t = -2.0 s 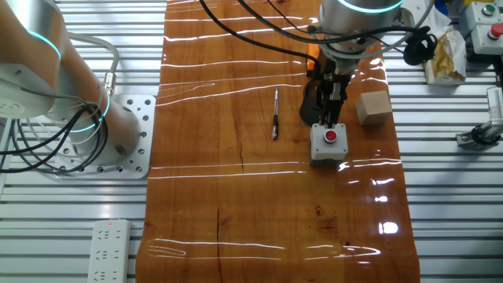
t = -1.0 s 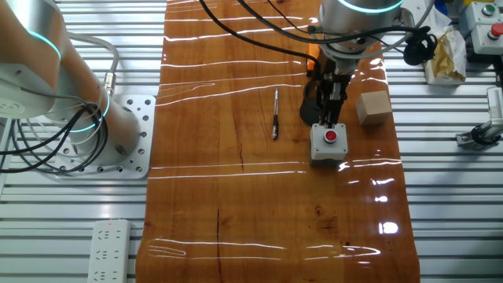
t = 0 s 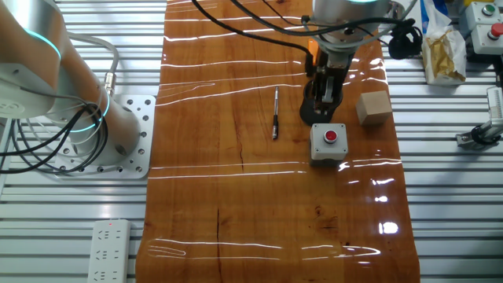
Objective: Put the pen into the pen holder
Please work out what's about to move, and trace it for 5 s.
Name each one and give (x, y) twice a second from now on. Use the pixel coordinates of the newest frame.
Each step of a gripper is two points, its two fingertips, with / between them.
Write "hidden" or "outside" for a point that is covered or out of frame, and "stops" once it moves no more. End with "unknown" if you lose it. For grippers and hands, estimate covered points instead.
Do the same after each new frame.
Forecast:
gripper: (320, 93)/(319, 113) (319, 101)/(319, 104) (319, 102)/(319, 102) (318, 99)/(318, 99) (312, 101)/(312, 101) (295, 105)/(295, 105) (293, 107)/(293, 107) (288, 116)/(288, 116) (285, 125)/(285, 125) (279, 130)/(287, 131) (270, 130)/(279, 132)

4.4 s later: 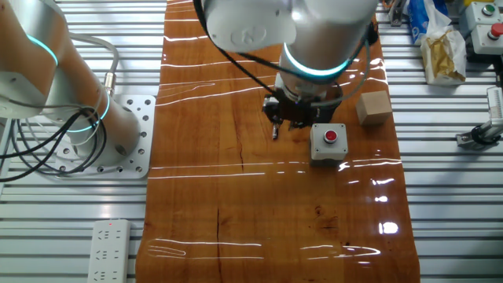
black and silver pen: (276, 113) (276, 113) (276, 113) (276, 113) (278, 112) (280, 110) (281, 102) (283, 97) (304, 101) (324, 112) (330, 119)
gripper: (281, 129)/(287, 130) (271, 130)/(279, 132) (269, 127)/(284, 130) (270, 128)/(285, 131) (271, 127)/(283, 129) (277, 126)/(281, 127) (276, 114)/(280, 115) (278, 108)/(282, 109) (293, 111)/(297, 113) (320, 117)/(324, 119) (323, 128)/(328, 129)

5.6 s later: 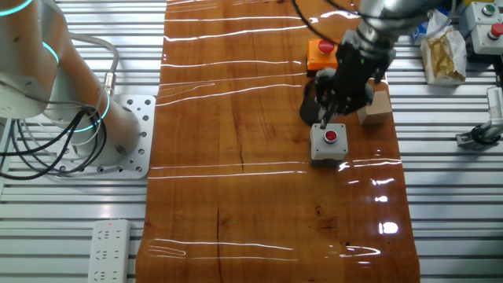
black and silver pen: (329, 111) (327, 108) (324, 104) (322, 100) (320, 100) (317, 102) stops
gripper: (322, 116)/(326, 118) (317, 108)/(322, 109) (316, 108)/(320, 109) (318, 104)/(322, 106) (315, 107)/(319, 108) (312, 109)/(316, 110) (311, 111)/(315, 112) (312, 109)/(316, 111) (312, 108)/(317, 109) (309, 98)/(325, 103) (303, 87)/(328, 96)

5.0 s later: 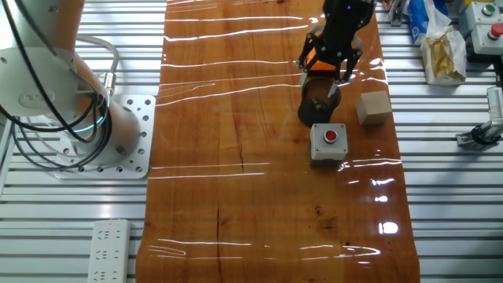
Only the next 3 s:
gripper: (303, 89)/(328, 97) (305, 89)/(321, 96) (306, 88)/(320, 99) (319, 90)/(324, 97) stops

